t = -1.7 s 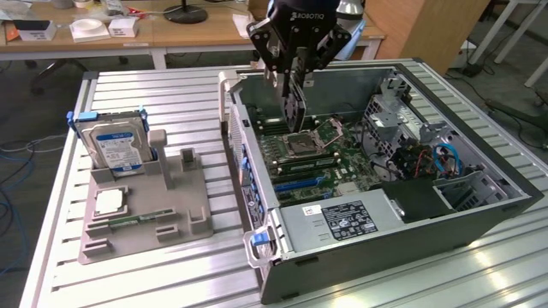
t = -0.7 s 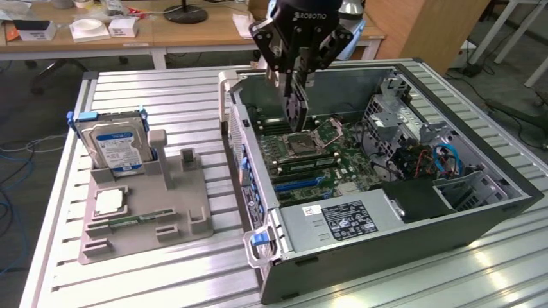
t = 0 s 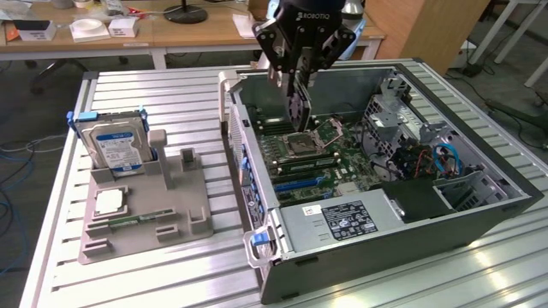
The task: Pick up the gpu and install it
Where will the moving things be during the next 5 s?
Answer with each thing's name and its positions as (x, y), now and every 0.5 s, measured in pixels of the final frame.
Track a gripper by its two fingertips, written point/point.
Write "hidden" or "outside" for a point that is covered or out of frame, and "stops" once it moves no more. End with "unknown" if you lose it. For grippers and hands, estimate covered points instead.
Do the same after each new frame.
graphics card: (295, 96) (297, 96) (299, 97) (301, 97) (303, 97) (305, 97) (307, 97) (310, 97) (312, 97) stops
robot gripper: (291, 96)/(302, 95) (294, 96)/(305, 95) (296, 96)/(307, 95) (298, 96)/(309, 95) (300, 96)/(311, 95) (302, 96)/(313, 95) (304, 96)/(315, 95) (306, 96)/(317, 95) (308, 96)/(320, 95) (311, 96)/(322, 95) (313, 96)/(324, 95)

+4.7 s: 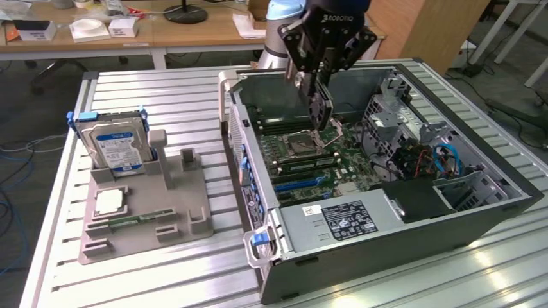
graphics card: (315, 97) (317, 97) (319, 97) (321, 97) (323, 97) (325, 97) (328, 97) (330, 97) (334, 97) stops
robot gripper: (312, 96)/(323, 95) (314, 96)/(325, 95) (316, 96)/(327, 95) (318, 96)/(329, 95) (320, 96)/(331, 95) (322, 96)/(333, 95) (324, 96)/(335, 95) (327, 96)/(338, 95) (330, 96)/(341, 95) stops

